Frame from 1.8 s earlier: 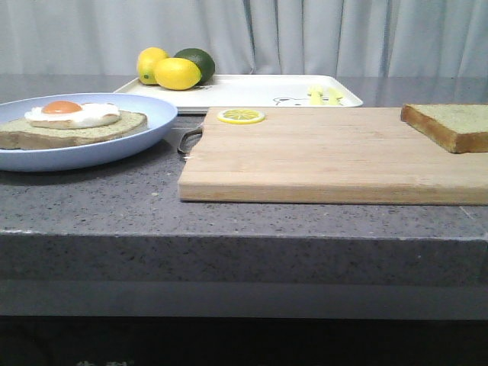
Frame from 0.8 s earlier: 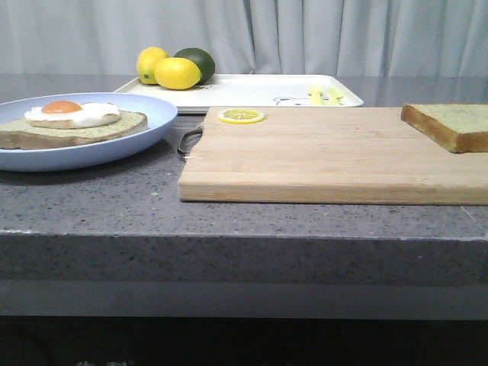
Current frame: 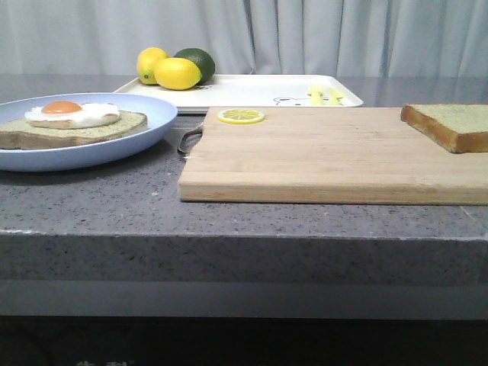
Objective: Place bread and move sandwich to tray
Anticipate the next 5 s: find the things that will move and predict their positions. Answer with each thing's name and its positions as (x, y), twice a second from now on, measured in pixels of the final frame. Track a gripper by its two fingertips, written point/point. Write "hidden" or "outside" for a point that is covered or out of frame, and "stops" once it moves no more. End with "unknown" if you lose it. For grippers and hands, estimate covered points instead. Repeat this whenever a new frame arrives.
bread slice: (456, 127) (456, 127) (456, 127) (456, 127) (456, 127) (456, 127) (456, 127) (445, 74) (305, 67) (163, 61) (50, 60)

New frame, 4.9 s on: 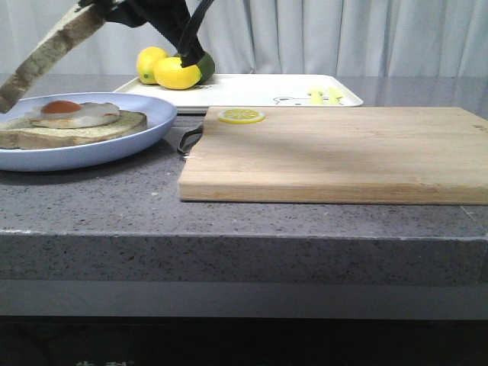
bread slice: (49, 56) (57, 77) (65, 97) (67, 104) (67, 104) (67, 104) (67, 104) (67, 104) (67, 104) (67, 104) (72, 99)
right gripper: (79, 5)/(101, 18) (98, 29)/(126, 41) (118, 52)/(151, 64) (196, 37)/(226, 43) outside outside outside outside outside outside outside

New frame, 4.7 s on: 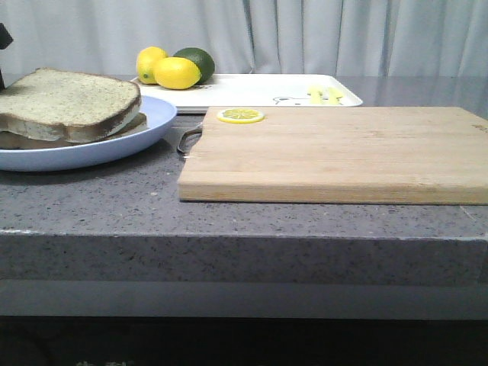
bread slice: (67, 104) (76, 96) (100, 70) (147, 59) (161, 62) (167, 64) (172, 66) stops
blue plate: (73, 134) (84, 128) (105, 102) (149, 87) (163, 88) (169, 89) (173, 90) stops
bread slice: (70, 131) (77, 124) (101, 97) (148, 82) hidden hidden hidden hidden hidden hidden hidden
left gripper: (8, 99)/(0, 111) (10, 92)/(1, 106) (31, 71)/(14, 81) (82, 75)/(67, 80) outside outside outside outside outside outside outside

